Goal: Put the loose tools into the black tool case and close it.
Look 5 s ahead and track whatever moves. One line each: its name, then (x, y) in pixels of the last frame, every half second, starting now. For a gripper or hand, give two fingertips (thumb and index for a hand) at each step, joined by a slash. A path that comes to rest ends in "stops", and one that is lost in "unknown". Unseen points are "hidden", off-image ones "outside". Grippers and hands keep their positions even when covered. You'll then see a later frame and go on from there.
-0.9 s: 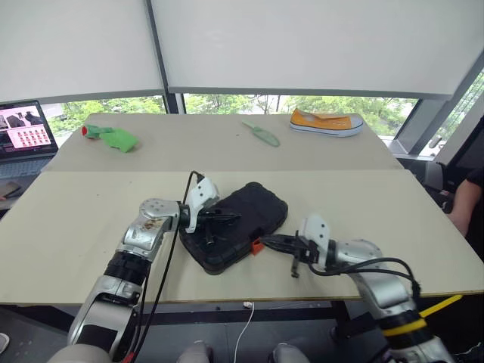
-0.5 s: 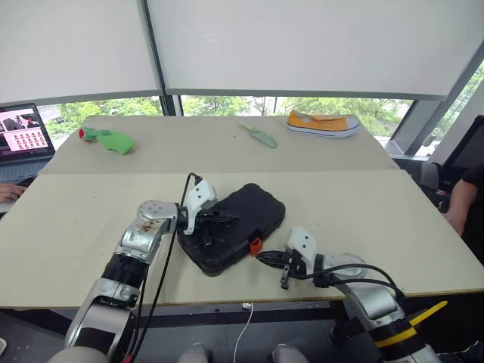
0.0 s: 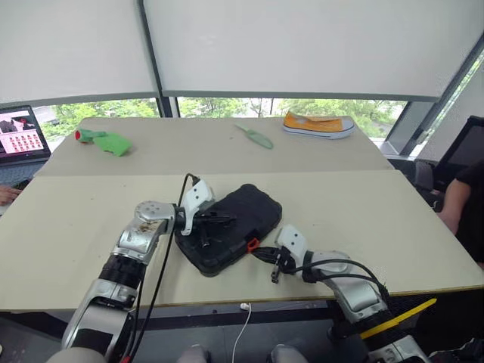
right gripper: (251, 250)/(251, 253) (250, 247)/(250, 249) (254, 245)/(249, 251) (258, 243)/(247, 253) (257, 245)/(247, 254) (261, 247)/(250, 257) (263, 246)/(253, 256) (263, 242)/(252, 252) (260, 244)/(252, 251) (258, 250)/(255, 253) (252, 250)/(251, 253)
human hand on the right: (455, 232)/(448, 236) (451, 230)/(444, 233) (454, 231)/(446, 234) (456, 232)/(449, 235) (459, 233)/(451, 236) (460, 232)/(453, 235) (459, 231)/(452, 232) (448, 203)/(438, 205) (444, 197)/(435, 194) (444, 202)/(432, 198) (461, 190)/(452, 190)

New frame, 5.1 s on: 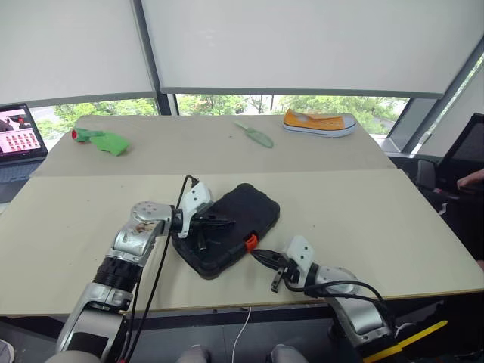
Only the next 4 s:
left gripper: (235, 222)/(234, 224) (237, 221)/(236, 223) (237, 222)/(237, 224) (237, 222)/(237, 224) (237, 222)/(237, 225) (236, 224)/(235, 227) (223, 223)/(225, 231) (202, 221)/(209, 239) (169, 219)/(184, 247)
right gripper: (251, 250)/(250, 253) (250, 253)/(249, 255) (254, 251)/(253, 253) (254, 249)/(254, 252) (254, 248)/(254, 250) (252, 248)/(252, 250) (262, 247)/(260, 253) (281, 244)/(275, 257) (302, 236)/(293, 262)
human hand on the right: (465, 187)/(458, 188) (482, 223)/(459, 233) (481, 230)/(458, 234) (479, 230)/(456, 233) (476, 231)/(455, 232) (468, 228)/(448, 228) (464, 215)/(445, 215) (462, 197)/(444, 196) (461, 191)/(444, 190)
far-right human hand: outside outside outside outside (482, 244)/(471, 251) (477, 235)/(465, 247) outside outside outside

